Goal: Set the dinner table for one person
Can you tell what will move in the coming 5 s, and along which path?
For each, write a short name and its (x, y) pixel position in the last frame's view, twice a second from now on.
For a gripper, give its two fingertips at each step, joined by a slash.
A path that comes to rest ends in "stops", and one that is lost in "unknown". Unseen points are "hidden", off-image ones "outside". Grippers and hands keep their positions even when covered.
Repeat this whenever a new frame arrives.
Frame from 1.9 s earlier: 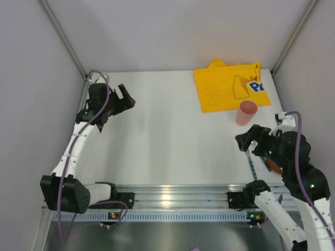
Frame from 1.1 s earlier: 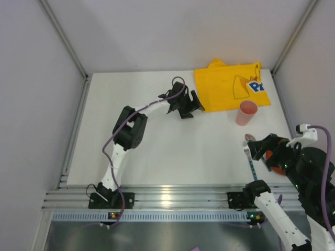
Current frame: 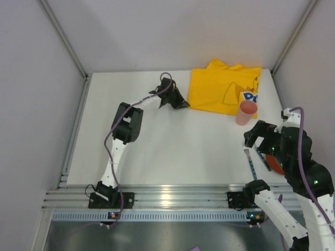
yellow placemat: (224, 88) (160, 111) (145, 118) (151, 124) (163, 127) (166, 129) (167, 128) (168, 129) (168, 129) (169, 132) (169, 132)
pink cup: (247, 112) (236, 134) (213, 139) (211, 138) (233, 136) (242, 135) (239, 135) (236, 134) (237, 135) (241, 135) (241, 127)
robot's left gripper: (188, 105)/(188, 105) (105, 114)/(116, 102) (155, 125)/(169, 118) (178, 134)/(193, 128) (196, 135)/(212, 131) (164, 131)/(181, 127) (153, 128)/(170, 128) (156, 127)/(171, 130) (158, 127)/(171, 132) (157, 131)/(172, 137) (159, 119)/(175, 124)
robot's right gripper: (246, 133)/(267, 138) (237, 133)/(257, 136) (231, 136)/(250, 138) (234, 140)/(254, 142) (237, 145)/(257, 147) (234, 141)/(255, 146) (229, 140)/(247, 147) (230, 140)/(248, 149) (227, 137)/(242, 148) (230, 135)/(241, 150) (235, 129)/(241, 139)

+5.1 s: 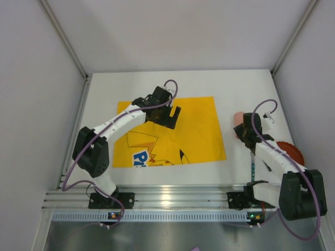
pink cup: (241, 124) (235, 74) (207, 109) (205, 107) (205, 108) (203, 108) (197, 105) stops
robot's left gripper: (158, 121)/(174, 127) (160, 122)/(176, 128) (155, 127)/(171, 132) (149, 126)/(165, 130) (146, 129)/(162, 132) (147, 129)/(163, 132) (148, 130)/(163, 133) (148, 131)/(164, 134) (150, 133)/(166, 135) stops
robot's right gripper: (237, 128)/(240, 132) (230, 74)/(230, 74) (202, 107)/(203, 107) (198, 103)/(199, 103) (193, 99)/(202, 103) (189, 100)/(198, 105) (186, 95)/(194, 100) (188, 88)/(197, 93) (249, 110)/(266, 122) (246, 147)/(262, 156) (246, 154)/(256, 159)

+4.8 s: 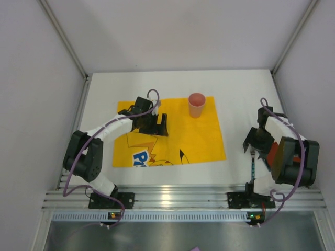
fork with teal handle: (253, 163) (247, 165) (244, 142) (216, 120) (197, 118) (193, 120) (162, 124) (136, 133) (131, 138) stops
robot's left gripper: (153, 133)/(167, 135) (152, 133)/(167, 134) (153, 129)/(168, 130) (157, 123)/(171, 125) (182, 116)/(192, 121) (196, 123)/(196, 123) (164, 126)/(164, 126) (136, 142)/(137, 142) (122, 143)/(138, 140) (122, 132)/(138, 128) (125, 134)/(141, 130)
robot's right gripper: (246, 152)/(258, 158) (249, 157)/(251, 158) (248, 138)/(249, 138) (219, 111)/(220, 111) (200, 108)/(201, 108) (199, 109)/(200, 110) (198, 101)/(212, 110) (209, 116)/(223, 124) (222, 130)/(236, 138) (243, 134)/(257, 142) (247, 144)/(262, 149)

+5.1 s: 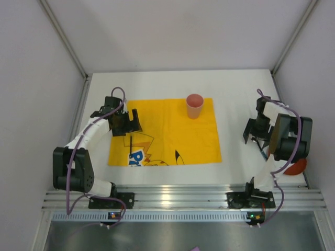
spoon with teal handle: (261, 150) (260, 149) (227, 132) (227, 132) (226, 132) (228, 134) (214, 145) (203, 146) (199, 142) (197, 140) (197, 139)
robot's left gripper: (126, 134)/(141, 130) (127, 133)/(143, 129) (129, 131)/(144, 127) (127, 128)/(143, 123) (124, 130)/(140, 125) (123, 132)/(139, 127) (122, 131)/(138, 126) (118, 134)/(135, 129) (117, 140)/(134, 135) stops
robot's right gripper: (247, 143)/(262, 148) (246, 142)/(257, 145) (214, 118)/(223, 123) (219, 126)/(229, 129) (223, 132)/(228, 133) (228, 133)/(228, 133) (216, 142)/(217, 142) (203, 145)/(203, 145) (199, 141)/(200, 141) (197, 138)/(198, 138) (195, 136)/(201, 137)

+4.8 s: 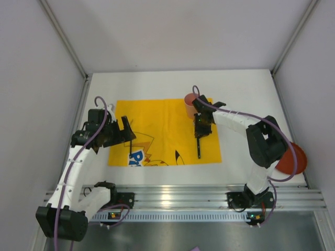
red plate: (288, 158) hidden (288, 158) (288, 158) (287, 160) (269, 138) (252, 128) (246, 131) (245, 133) (245, 138) (226, 136)
robot's left gripper: (118, 142)/(135, 137) (118, 142)/(135, 137) (118, 143)/(135, 138) (120, 143)/(137, 138) (120, 142)/(137, 138) (124, 138)/(140, 133) (187, 96)/(205, 99) (225, 126)/(241, 141) (229, 128)/(230, 130) (227, 127)/(227, 127) (218, 126)/(218, 126)
robot's right gripper: (196, 137)/(199, 137) (197, 133)/(204, 134) (253, 130)/(260, 134) (270, 149)/(275, 153) (272, 150)/(273, 151) (259, 128)/(259, 128) (243, 111)/(243, 111) (238, 114)/(239, 114) (236, 115)/(236, 115) (232, 109)/(239, 121) (243, 81)/(253, 96)

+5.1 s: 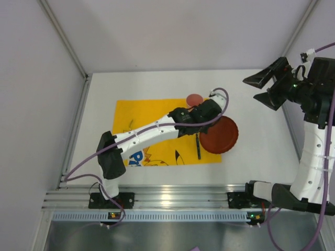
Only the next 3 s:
red plate: (219, 135) (162, 115) (165, 134) stops
robot's left gripper: (204, 123)/(204, 123) (144, 113)/(144, 113) (150, 131)/(150, 131) (138, 133)/(152, 133) (136, 109)/(155, 107) (126, 111)/(146, 109) (119, 118)/(139, 116)
robot's right gripper: (245, 80)/(255, 95) (239, 92)/(248, 108) (237, 96)/(246, 111) (237, 100)/(246, 114) (228, 105)/(241, 113) (238, 131)/(254, 131) (236, 140)/(252, 142)

